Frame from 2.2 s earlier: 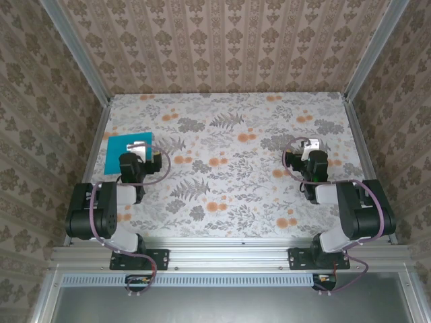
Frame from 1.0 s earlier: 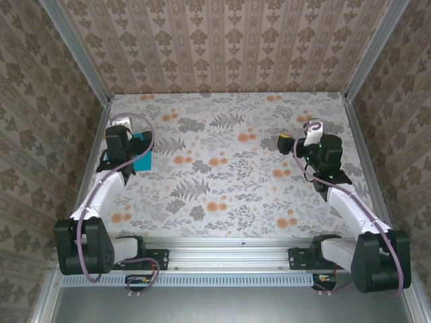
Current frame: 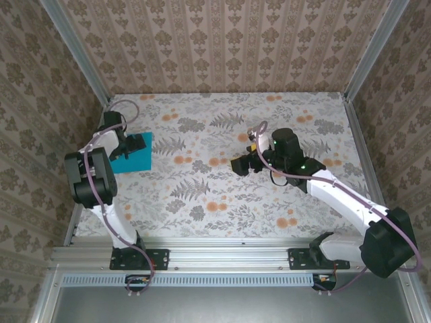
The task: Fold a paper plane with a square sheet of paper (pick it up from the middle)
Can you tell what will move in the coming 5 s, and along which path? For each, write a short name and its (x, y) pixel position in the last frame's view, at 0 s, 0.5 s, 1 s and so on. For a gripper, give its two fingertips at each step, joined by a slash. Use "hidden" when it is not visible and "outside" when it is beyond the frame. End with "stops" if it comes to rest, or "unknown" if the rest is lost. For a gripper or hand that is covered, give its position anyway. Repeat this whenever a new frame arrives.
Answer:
teal square paper sheet: (129, 153) (134, 153) (140, 153) (151, 156) (160, 159) (163, 160) (165, 160) (173, 162) (195, 169) (218, 175) (228, 177)
robot's left gripper: (119, 155)/(139, 147) (125, 159)/(145, 150) (133, 159)/(154, 153) (145, 162)/(167, 159) (164, 166)/(185, 162) (164, 165)/(186, 160) (148, 165)/(169, 159) (160, 168)/(181, 162) (183, 178)/(203, 169) (212, 186)/(230, 174) (216, 185)/(235, 172)
robot's right gripper: (230, 161)/(247, 150) (227, 161)/(243, 150) (228, 161)/(246, 151) (231, 161)/(249, 150) (238, 164)/(256, 154) (244, 171)/(262, 161) (242, 173)/(260, 162) (242, 172)/(260, 162) (249, 170)/(268, 162) (256, 175)/(274, 171) (253, 178)/(272, 174)

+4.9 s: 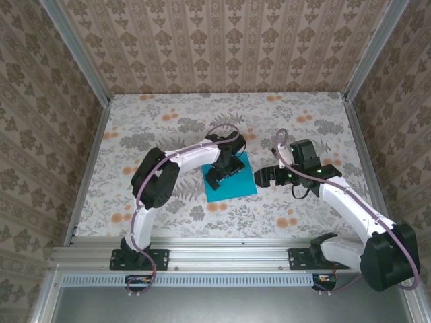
robot's left gripper: (218, 186)/(236, 172) (197, 163)/(220, 156) (175, 174)/(198, 174) (174, 180)/(195, 181) (173, 183)/(193, 183) (174, 183)/(194, 183) (174, 184)/(194, 183) (171, 185)/(192, 183) (169, 174)/(188, 170) (182, 177)/(198, 170) (201, 181)/(210, 178)
robot's right gripper: (255, 177)/(273, 174) (240, 173)/(261, 169) (226, 176)/(249, 172) (218, 177)/(240, 173) (219, 178)/(239, 174) (221, 177)/(237, 173) (223, 176)/(231, 174) (218, 169)/(222, 168) (210, 162)/(214, 163) (218, 172)/(222, 173) (223, 174)/(228, 176)

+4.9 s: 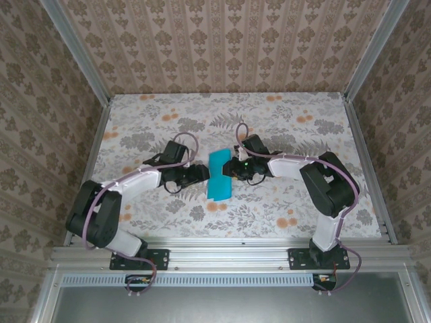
teal square paper sheet: (220, 175) (222, 177) (223, 177) (226, 177) (227, 178) stops
robot's left gripper: (196, 181)/(208, 177) (211, 182)/(218, 180) (213, 183)/(220, 181) (217, 182)/(224, 180) (216, 182)/(224, 180) (213, 176)/(221, 174) stops
robot's right gripper: (222, 173)/(227, 175) (225, 175)/(231, 177) (228, 174)/(237, 177) (232, 176)/(241, 179) (235, 177)/(242, 178) stops

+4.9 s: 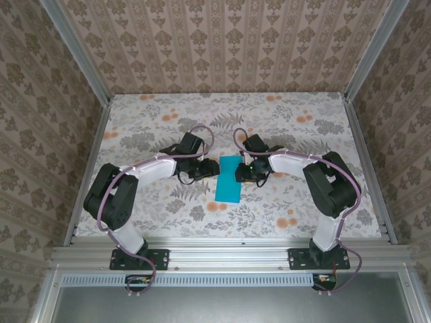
robot's left gripper: (209, 175)/(218, 173) (210, 175)/(218, 173) (210, 175)/(218, 172) (214, 174)/(221, 172) (219, 177)/(224, 175) stops
robot's right gripper: (238, 180)/(244, 180) (238, 180)/(244, 180) (238, 180)/(244, 180) (237, 180)/(244, 180) (237, 180)/(244, 180) (237, 180)/(244, 180) (236, 180)/(244, 180) (238, 176)/(245, 177) (233, 173)/(238, 175) stops

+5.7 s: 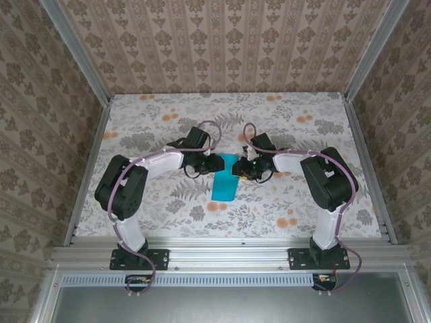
robot's right gripper: (232, 174)/(237, 176) (231, 174)/(236, 176) (231, 174)/(236, 176) (232, 166)/(234, 167) (237, 162)/(239, 164) (236, 163)/(238, 164) (234, 170)/(236, 171) (236, 162)/(238, 163) (234, 163)/(237, 163) (232, 160)/(234, 161) (233, 155)/(235, 155)

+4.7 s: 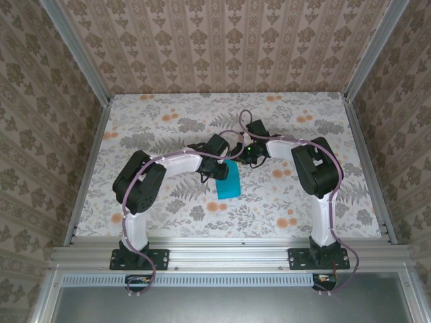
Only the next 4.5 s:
robot's right gripper: (232, 159)/(234, 159) (237, 150)/(239, 151) (237, 169)/(240, 169) (234, 176)/(237, 176) (238, 184)/(240, 185) (231, 177)/(234, 178) (229, 184)/(232, 185) (235, 192)/(238, 193) (230, 188)/(233, 189) (226, 194)/(229, 195)

